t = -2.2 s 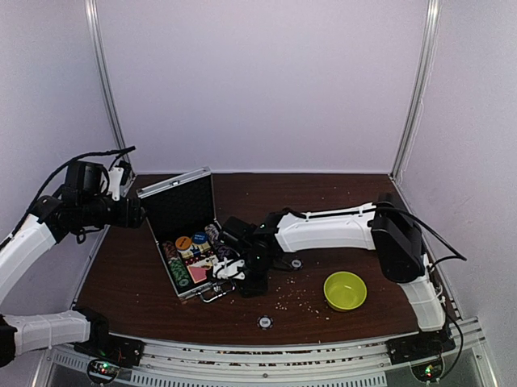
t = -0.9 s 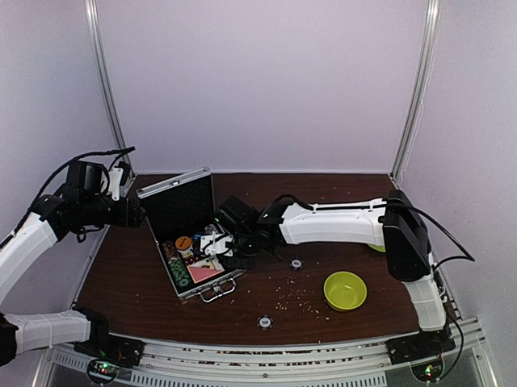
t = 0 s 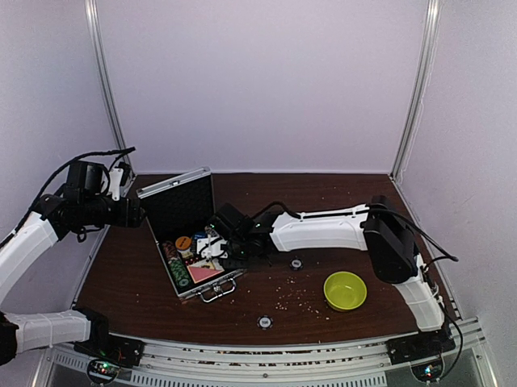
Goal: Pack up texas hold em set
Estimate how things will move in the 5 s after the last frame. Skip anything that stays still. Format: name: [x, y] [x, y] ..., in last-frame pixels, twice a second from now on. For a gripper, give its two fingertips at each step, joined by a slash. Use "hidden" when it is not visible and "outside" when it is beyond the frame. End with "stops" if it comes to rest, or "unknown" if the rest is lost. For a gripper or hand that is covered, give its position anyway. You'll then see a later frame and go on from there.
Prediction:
right gripper: [224, 268]/[238, 268] [224, 268]/[238, 268] [224, 265]/[240, 266] [225, 260]/[243, 263] [240, 255]/[260, 257] [263, 281]/[286, 277] [268, 325]/[291, 318] [264, 329]/[286, 323] [264, 330]/[285, 324] [264, 330]/[283, 325] [263, 329]/[280, 324]

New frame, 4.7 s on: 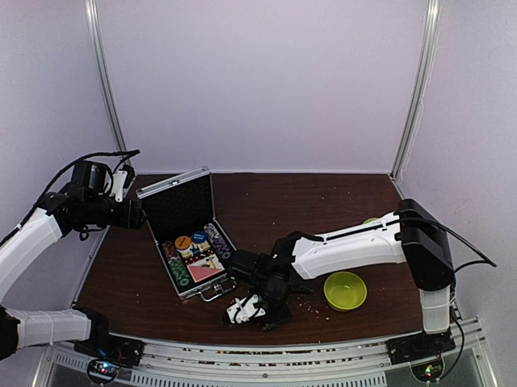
purple poker chip: hidden hidden [242, 316] [236, 326] [235, 326] [234, 326] [233, 326] [233, 326] [233, 326] [233, 326] hidden
left gripper: [147, 218]/[145, 211] [147, 218]/[145, 211] [148, 219]/[146, 213] [148, 219]/[146, 213] [180, 252]/[188, 243] [213, 285]/[231, 275] [218, 309]/[238, 301] [220, 326]/[242, 321] [220, 329]/[242, 325] [220, 332]/[242, 328] [221, 333]/[243, 330]
right gripper: [264, 330]/[281, 325] [263, 328]/[279, 324] [243, 268]/[260, 268] [251, 270]/[269, 270] [295, 251]/[314, 256] [339, 232]/[360, 241] [343, 228]/[364, 238] [345, 225]/[366, 236] stops

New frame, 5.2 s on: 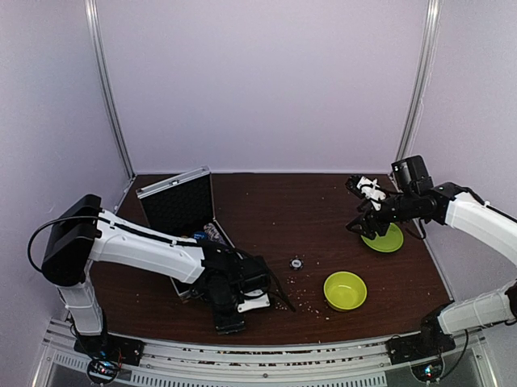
left gripper: [221, 334]/[243, 331] [222, 336]/[245, 332] [222, 336]/[244, 332] [222, 335]/[242, 331] [220, 331]/[237, 328] [226, 286]/[242, 281] [225, 268]/[239, 263] [226, 267]/[240, 261] stops

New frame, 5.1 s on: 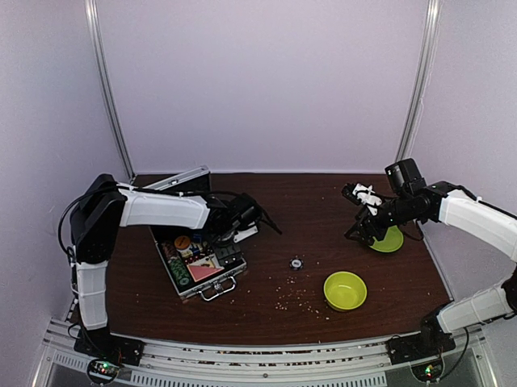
left gripper: [224, 264]/[238, 258] [219, 253]/[237, 248] [256, 247]/[272, 240] [281, 254]/[296, 247] [292, 267]/[306, 259] [293, 270]/[306, 263] [292, 270]/[304, 265] [284, 266]/[295, 262] [255, 261]/[267, 257] [224, 267]/[237, 262] [227, 267]/[240, 262]

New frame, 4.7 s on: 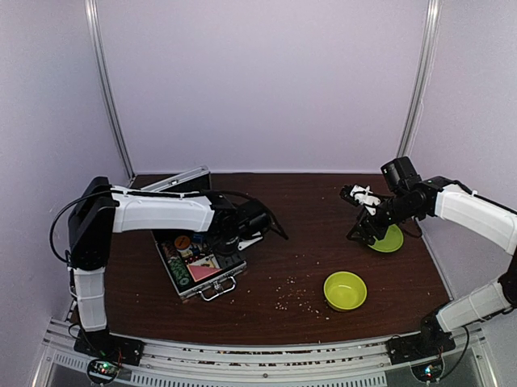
aluminum poker case: [191, 234] [191, 234] [190, 233] [189, 232] [189, 232] [189, 232] [197, 248] [200, 253] [205, 254] [221, 256] [225, 256]
left gripper: [225, 268]/[238, 263] [228, 267]/[241, 261] [224, 262]/[237, 257] [218, 256]/[233, 251] [197, 228]/[211, 221] [159, 176]/[167, 167] [161, 203]/[166, 197] [166, 235]/[170, 231] [179, 243]/[183, 239] [205, 235]/[209, 231] [207, 242]/[212, 236]
right gripper: [347, 237]/[366, 244] [347, 238]/[366, 245] [347, 240]/[365, 246] [347, 241]/[365, 247] [346, 241]/[365, 247] [345, 241]/[364, 247] [325, 216]/[345, 221] [258, 221]/[273, 222] [237, 247]/[248, 246] [249, 276]/[258, 273] [272, 271]/[282, 268]

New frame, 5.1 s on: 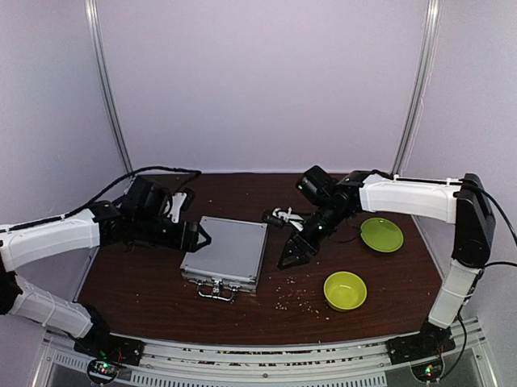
left gripper: [206, 244]/[211, 239] [223, 279]/[229, 274] [220, 298]/[227, 291] [223, 303]/[229, 296] [226, 302]/[232, 295] [225, 300]/[232, 293] [224, 299]/[230, 293] [227, 302]/[233, 296] [225, 298]/[232, 293] [217, 294]/[224, 288] [216, 295]/[222, 289]
right gripper: [279, 268]/[289, 265] [249, 243]/[258, 242] [243, 251]/[252, 251] [242, 253]/[251, 252] [241, 254]/[249, 253] [240, 255]/[249, 254] stops

